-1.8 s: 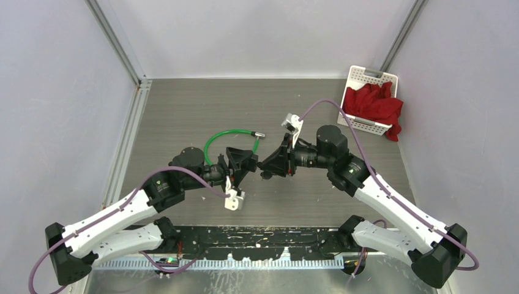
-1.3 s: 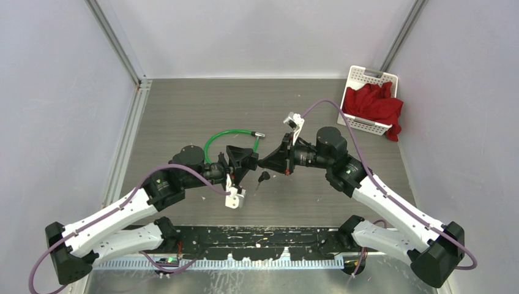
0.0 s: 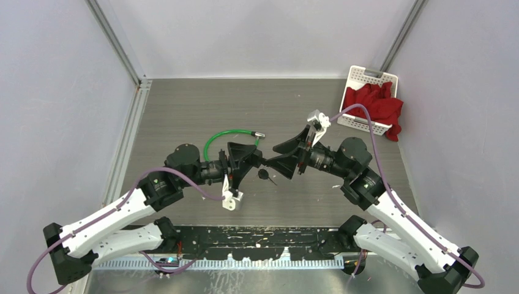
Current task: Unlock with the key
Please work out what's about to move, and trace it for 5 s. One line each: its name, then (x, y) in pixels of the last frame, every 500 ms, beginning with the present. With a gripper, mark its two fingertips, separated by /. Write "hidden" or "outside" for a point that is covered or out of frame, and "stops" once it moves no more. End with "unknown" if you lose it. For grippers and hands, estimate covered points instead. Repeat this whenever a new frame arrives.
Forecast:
black padlock: (251, 158) (251, 159) (251, 159) (252, 162) (254, 168) (254, 169) (255, 164) (270, 149) (284, 130) (282, 119) (282, 125)
black-headed keys: (265, 171) (262, 169) (264, 170) (266, 173) (271, 178) (270, 178) (270, 174) (282, 160) (291, 138) (288, 128) (288, 138)
robot's left gripper: (257, 148)/(255, 162) (257, 148)/(255, 163) (256, 149)/(255, 163) (247, 141)/(247, 167) (242, 161)/(240, 181) (244, 166)/(242, 177) (242, 158)/(241, 162) (237, 162)/(230, 184) (220, 152)/(221, 176) stops
robot's right gripper: (265, 160)/(272, 147) (255, 168)/(262, 153) (248, 164)/(252, 157) (257, 168)/(261, 161) (258, 175)/(262, 168) (255, 174)/(259, 168) (253, 167)/(257, 165) (269, 150)/(272, 153) (282, 130)/(287, 133) (279, 120)/(285, 123) (281, 124)/(293, 130)

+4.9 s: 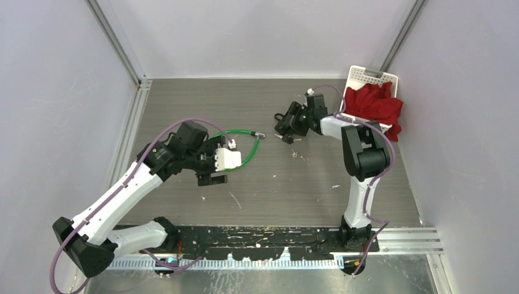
small silver keys: (296, 153) (296, 153) (296, 153) hidden hidden (291, 154) (272, 158) (258, 168) (249, 167) stops
robot's left gripper: (219, 154)/(220, 179) (219, 154)/(221, 179) (219, 153)/(221, 178) (219, 154)/(222, 178) (220, 155)/(222, 179) (220, 154)/(222, 178) (226, 162)/(228, 184) (244, 159)/(246, 181) (247, 169)/(251, 184) (250, 164)/(253, 177) (250, 167)/(250, 168)
robot's right gripper: (279, 124)/(291, 131) (293, 120)/(306, 124) (292, 152)/(302, 152) (293, 155)/(301, 154) (294, 152)/(300, 152) (295, 151)/(296, 151) (274, 151)/(274, 151) (256, 166)/(257, 166) (251, 160)/(251, 160) stops

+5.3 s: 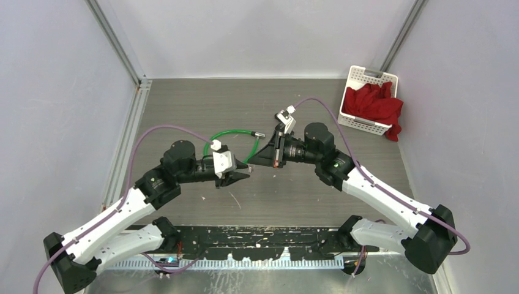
robot's left gripper: (249, 167)/(250, 175) (252, 168)/(253, 177) (252, 164)/(254, 172) (251, 170)/(251, 171) (246, 174)/(246, 175) (246, 171)/(246, 172) (243, 170)/(242, 170) (248, 165)/(248, 166) (249, 163)/(249, 163) (249, 160)/(249, 160) (248, 157)/(248, 157)

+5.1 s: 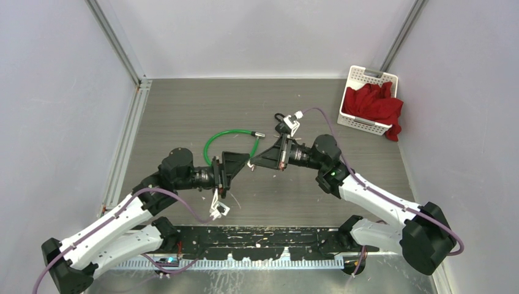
small silver keys: (251, 165) (256, 168) (256, 175) (255, 177) (254, 176) (253, 176) (252, 179) (250, 172) stops
robot's left gripper: (250, 157)/(246, 165) (242, 163)/(240, 190) (241, 162)/(245, 176) (248, 168)/(249, 173) (247, 163)/(249, 171) (248, 172)/(248, 173) (247, 172)/(247, 173) (245, 167)/(245, 168) stops
robot's right gripper: (251, 160)/(251, 160) (255, 164)/(255, 164) (257, 174)/(257, 174) (254, 174)/(254, 174) (252, 173)/(253, 173) (252, 172)/(252, 172) (248, 173)/(249, 172) (250, 172)/(251, 172) (249, 167)/(249, 167) stops

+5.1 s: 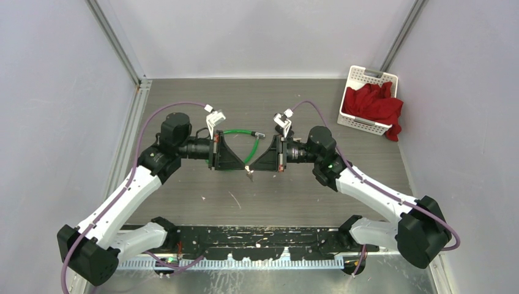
small silver keys: (249, 172) (262, 163) (287, 172) (288, 170) (289, 169) (289, 169) (284, 165) (270, 160) (260, 166) (259, 166) (255, 166)
green cable lock: (232, 150) (232, 150) (232, 150) (232, 150) (232, 152) (232, 159) (225, 173) (220, 183) (220, 181) stops
robot's left gripper: (245, 165)/(245, 166) (236, 145)/(245, 158) (238, 134)/(244, 150) (251, 129)/(249, 144) (255, 131)/(252, 143) (257, 145)/(256, 146) (248, 141)/(247, 143) (234, 161)/(234, 164) (233, 157)/(233, 160) stops
robot's right gripper: (249, 167)/(249, 167) (265, 160)/(265, 160) (288, 164)/(288, 165) (290, 165)/(290, 165) (291, 164)/(291, 164) (290, 163)/(291, 163) (290, 158)/(290, 158) (271, 154)/(271, 154) (260, 162)/(261, 161) (259, 162)/(259, 162) (254, 162)/(254, 161)

